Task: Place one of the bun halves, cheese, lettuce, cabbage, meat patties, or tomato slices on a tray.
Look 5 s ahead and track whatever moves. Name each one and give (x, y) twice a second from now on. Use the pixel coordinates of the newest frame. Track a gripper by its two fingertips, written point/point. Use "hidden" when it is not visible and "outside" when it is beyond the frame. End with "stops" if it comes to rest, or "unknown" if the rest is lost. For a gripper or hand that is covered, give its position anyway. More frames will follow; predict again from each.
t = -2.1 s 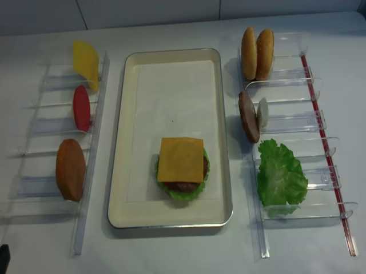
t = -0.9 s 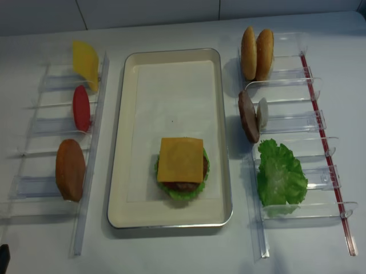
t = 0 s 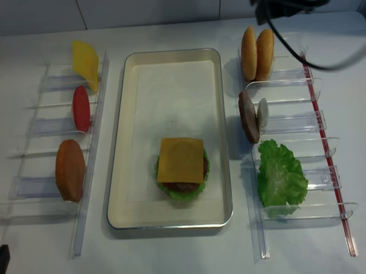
sesame top bun: (249, 53) (249, 53) (249, 53) (249, 53) (249, 47) (245, 28) (237, 5) (250, 38) (254, 100) (226, 134) (201, 136)
right gripper: (259, 23)/(272, 18) (243, 27)/(263, 23) (241, 41)/(260, 37) (241, 47)/(258, 45) (242, 40)/(257, 37) (242, 31)/(256, 27) outside (245, 28)/(257, 25) (249, 90)/(260, 90) (223, 124)/(232, 128) (203, 123)/(211, 131)

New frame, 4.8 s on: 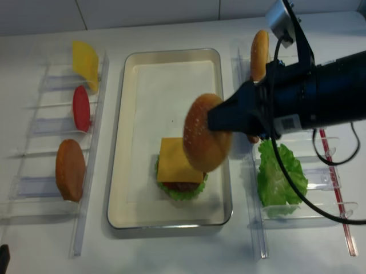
sesame top bun: (207, 132) (191, 142) (180, 150) (181, 154) (181, 154) (182, 154) (183, 157) stops
right gripper: (209, 120)/(216, 127) (194, 127)/(203, 135) (184, 133)/(193, 142) (184, 138)/(193, 147) (185, 134)/(195, 146) (187, 127)/(197, 144) (188, 132)/(201, 148) (191, 136)/(205, 149) (203, 125)/(219, 134) (237, 111)/(250, 115) (271, 96)/(282, 96)

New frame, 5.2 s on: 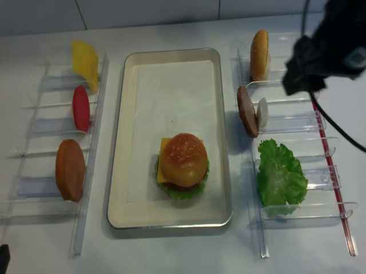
right gripper: (287, 90)/(297, 87) (329, 151)/(334, 158) (361, 197)/(363, 212) outside outside outside outside outside outside outside outside

